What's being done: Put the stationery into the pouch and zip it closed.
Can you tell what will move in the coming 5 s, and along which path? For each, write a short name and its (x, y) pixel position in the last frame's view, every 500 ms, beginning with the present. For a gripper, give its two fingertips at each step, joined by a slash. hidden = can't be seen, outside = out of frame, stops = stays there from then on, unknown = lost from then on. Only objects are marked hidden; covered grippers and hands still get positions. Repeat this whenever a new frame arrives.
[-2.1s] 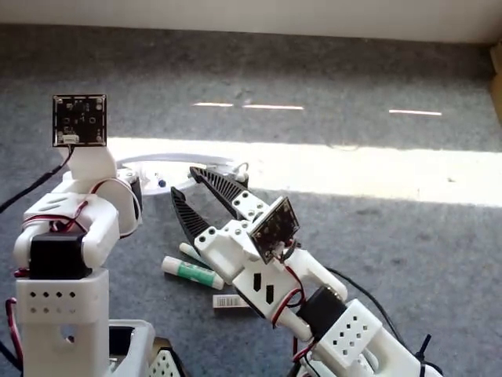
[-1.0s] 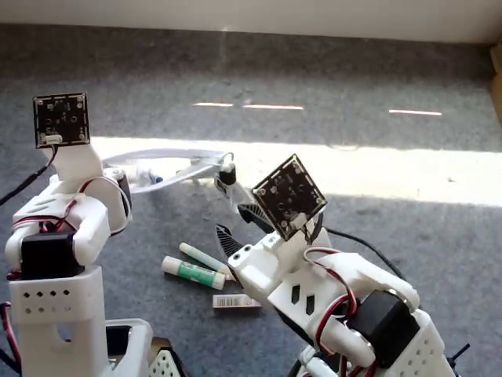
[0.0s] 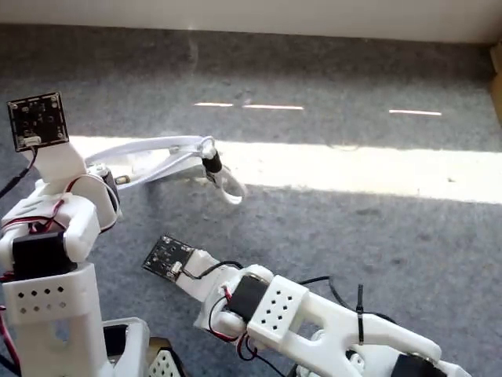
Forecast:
eraser with barcode sleeve: hidden hidden hidden hidden hidden hidden hidden (208, 259) (192, 235) (177, 209) (161, 187)
right gripper: (219, 297)/(235, 275) (226, 309)/(238, 284) (232, 312)/(241, 289) (235, 310)/(241, 291) (233, 308)/(240, 292) (224, 301)/(232, 285) (206, 281)/(216, 267) (183, 254)/(197, 240) (172, 230)/(187, 214) (160, 207)/(177, 189) (144, 187)/(161, 168)

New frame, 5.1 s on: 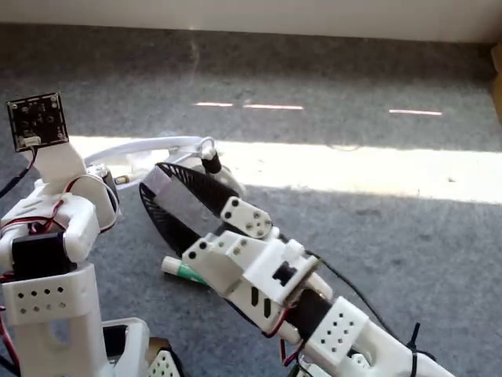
eraser with barcode sleeve: (158, 182) (151, 165) (144, 147) (140, 138) (145, 141) (154, 145) (158, 147) (145, 146) (144, 148) hidden hidden
right gripper: (140, 183)/(158, 163) (133, 164)/(150, 145) (125, 145)/(143, 127) (121, 135)/(139, 117) (126, 138)/(143, 121) (136, 142)/(153, 124) (140, 144)/(157, 127) (129, 144)/(145, 128) (130, 146)/(146, 130) (139, 147)/(160, 123) (162, 181)/(183, 157)

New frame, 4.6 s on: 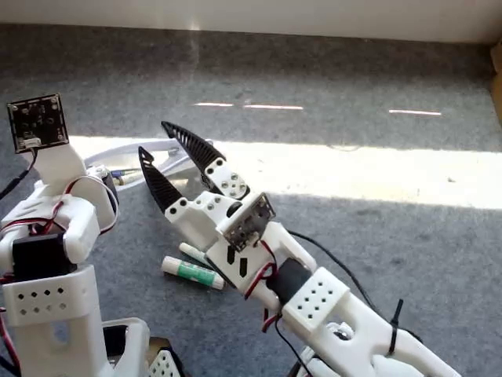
right gripper: (140, 147)/(162, 122) (168, 189)/(188, 165) (188, 233)/(205, 209) (181, 272)/(194, 246) (188, 276)/(205, 258) (193, 274)/(208, 267) (214, 248)/(230, 244) (220, 257)/(236, 250) (225, 265)/(243, 257) (220, 271)/(239, 259) (207, 275)/(226, 258)

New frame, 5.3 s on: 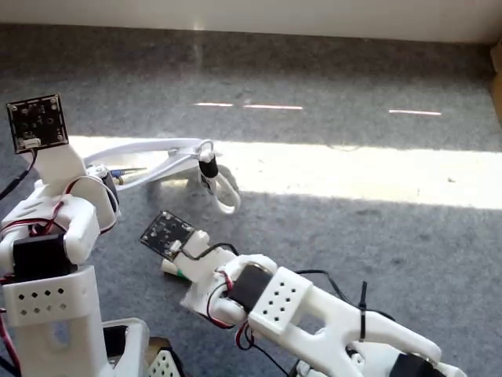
green and white glue stick: (193, 273) (193, 273) (194, 274) (194, 274) hidden (305, 261) (305, 264) (303, 268) (295, 266) (280, 253) (255, 229)
right gripper: (198, 278)/(216, 258) (198, 281)/(213, 262) (198, 284)/(210, 267) (220, 280)/(231, 267) (274, 266)/(289, 257) (297, 263)/(313, 256) (296, 265)/(312, 257) (292, 266)/(308, 258) (286, 267)/(302, 258) (269, 255)/(286, 245) (238, 228)/(257, 214)

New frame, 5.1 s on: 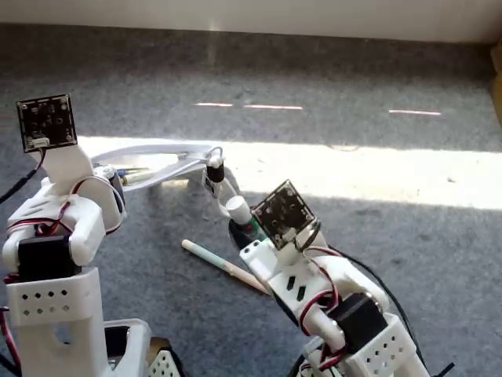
translucent white zipper pouch: (153, 167) (153, 167) (153, 167) (154, 166) (155, 164) (155, 163) (155, 165) (155, 167) (152, 165) (147, 163) (141, 160)
green and white glue stick: (249, 224) (218, 206) (197, 167) (172, 151) (157, 141) (159, 143) (159, 159) (166, 168) (171, 165) hidden hidden
left gripper: (95, 180)/(101, 177) (95, 180)/(101, 177) (95, 180)/(101, 177) (96, 179)/(103, 177) (97, 178)/(104, 176) (97, 178)/(104, 176) (97, 179)/(104, 176) (97, 179)/(104, 177) (94, 179)/(101, 177) (88, 179)/(95, 177) (81, 180)/(88, 177)
right gripper: (231, 222)/(252, 208) (197, 205)/(220, 185) (175, 166)/(200, 145) (153, 148)/(178, 130) (139, 137)/(163, 120) (141, 135)/(166, 116) (155, 136)/(178, 114) (178, 133)/(190, 123) (200, 173)/(206, 169) (209, 216)/(216, 208) (209, 240)/(220, 227)

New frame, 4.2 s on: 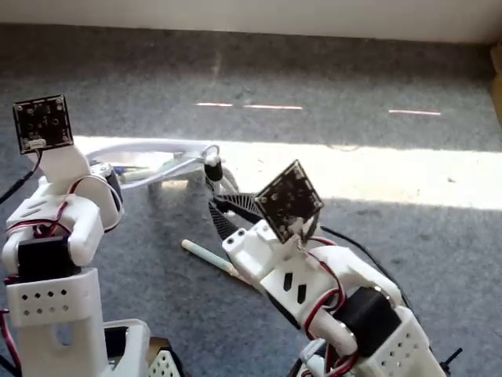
translucent white zipper pouch: (150, 164) (144, 162) (139, 159) (135, 157) stops
pastel green and pink pen: (230, 269) hidden hidden hidden hidden (226, 276) (260, 275) (292, 262) (310, 242) stops
left gripper: (93, 179)/(99, 177) (86, 179)/(92, 177) (79, 180)/(85, 177) (73, 180)/(79, 177) stops
right gripper: (209, 201)/(214, 196) (209, 225)/(218, 216) (209, 249)/(221, 235) (209, 269)/(224, 252) (214, 274)/(224, 260) (218, 278)/(224, 269) (251, 274)/(259, 265) (283, 259)/(293, 253) (303, 240)/(313, 237) stops

